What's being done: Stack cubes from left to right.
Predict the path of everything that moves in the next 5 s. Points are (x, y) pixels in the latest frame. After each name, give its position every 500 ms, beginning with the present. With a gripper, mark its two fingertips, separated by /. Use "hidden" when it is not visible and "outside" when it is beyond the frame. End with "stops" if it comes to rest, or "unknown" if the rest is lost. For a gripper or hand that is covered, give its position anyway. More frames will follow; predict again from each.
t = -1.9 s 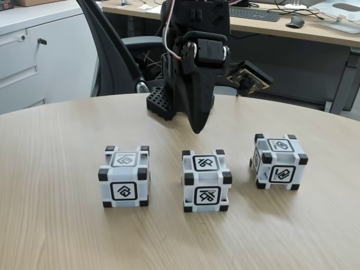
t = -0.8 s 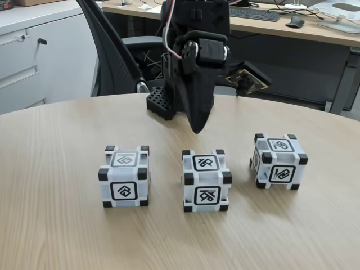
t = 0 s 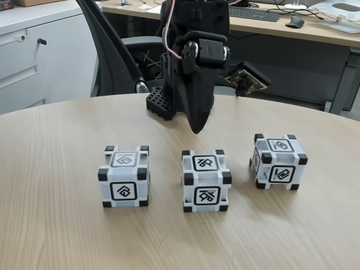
white cube with S-shaped symbol: (279, 161) (279, 161) (279, 161) (279, 161) (279, 163) (281, 161) (284, 158) (283, 154) (281, 149) (284, 137) (257, 135)
gripper: (199, 137)/(199, 137) (202, 118)/(202, 118) (207, 145)/(207, 145) (219, 148)/(219, 148) (254, 142)/(262, 157) (266, 135)/(297, 167) (278, 128)/(317, 162) (269, 136)/(304, 169) (266, 143)/(285, 165) (285, 126)/(310, 141) (253, 134)/(275, 150)

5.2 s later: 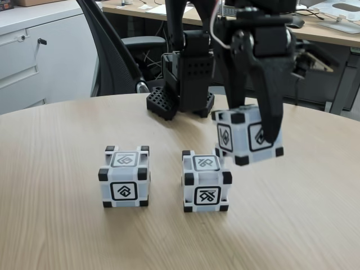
white cube with S-shaped symbol: (247, 134) (223, 120) (175, 130) (127, 139) (125, 142) (127, 148) (127, 151) stops
gripper: (243, 132)/(264, 146) (221, 117)/(242, 122) (152, 115)/(154, 121) (135, 136)/(132, 155) (134, 140)/(133, 160) (135, 142)/(138, 175) (137, 141)/(139, 179) (159, 144)/(169, 184) (198, 146)/(223, 186) (208, 147)/(231, 192) (201, 161)/(215, 211)

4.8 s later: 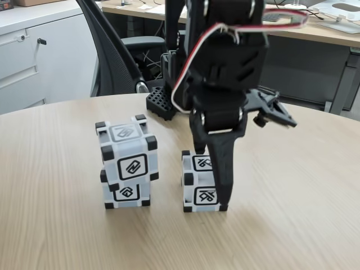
white cube with crossed-loop symbol: (206, 180) (194, 173) (198, 152) (204, 114) (192, 71) (147, 65) (117, 66) (118, 83) (119, 97) (119, 108) (129, 111)
gripper: (203, 156)/(220, 208) (201, 164)/(208, 196) (203, 161)/(211, 192) (213, 132)/(231, 146) (207, 102)/(230, 98) (160, 100)/(170, 98) (135, 99)/(136, 97) (136, 120)/(137, 132) (136, 120)/(141, 133) (138, 122)/(146, 140) (143, 122)/(152, 141)

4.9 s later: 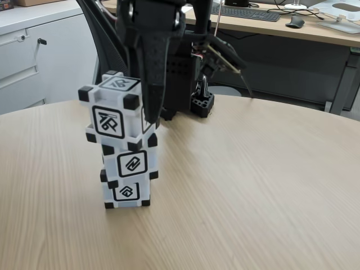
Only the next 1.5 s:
white cube with S-shaped symbol: (127, 150) (157, 152) (127, 148) (123, 150)
white cube with crossed-loop symbol: (119, 110) (172, 116) (148, 107) (127, 109)
white cube with chevron symbol: (126, 177) (139, 173) (127, 174) (127, 174)
gripper: (138, 121)/(146, 141) (179, 126)/(198, 143) (181, 128)/(190, 137) (181, 127)/(183, 129)

